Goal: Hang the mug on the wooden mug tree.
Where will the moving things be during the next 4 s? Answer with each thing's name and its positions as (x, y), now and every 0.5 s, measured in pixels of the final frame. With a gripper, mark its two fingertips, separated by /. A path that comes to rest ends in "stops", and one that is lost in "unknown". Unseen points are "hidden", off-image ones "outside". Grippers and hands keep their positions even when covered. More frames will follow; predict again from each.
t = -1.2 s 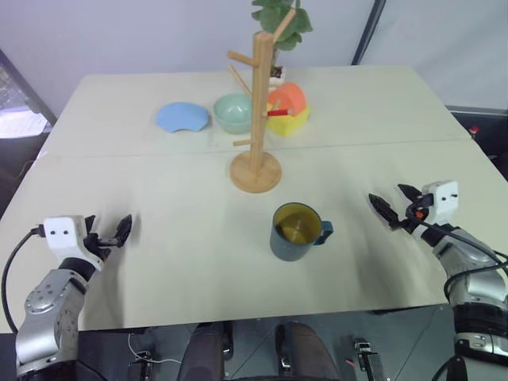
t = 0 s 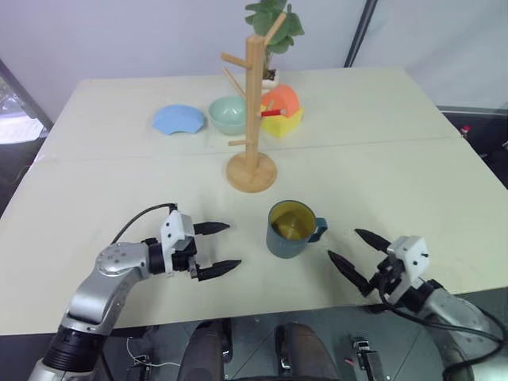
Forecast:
teal mug with yellow interior: (295, 230) (295, 230) (297, 232) (298, 201) (284, 144) (273, 134) (266, 135) (264, 141) (262, 141)
left gripper: (230, 226)/(241, 261) (235, 230)/(246, 270) (233, 230)/(245, 268) (226, 222)/(239, 259) (218, 209)/(234, 243) (210, 193)/(231, 226) (200, 168)/(226, 199) (187, 160)/(215, 185) (157, 165)/(190, 178)
right gripper: (328, 251)/(355, 229) (315, 239)/(340, 220) (315, 235)/(327, 220) (312, 189)/(317, 182) (298, 117)/(301, 112) (286, 108)/(288, 103) (276, 112)/(282, 94) (294, 121)/(310, 90) (328, 143)/(351, 125)

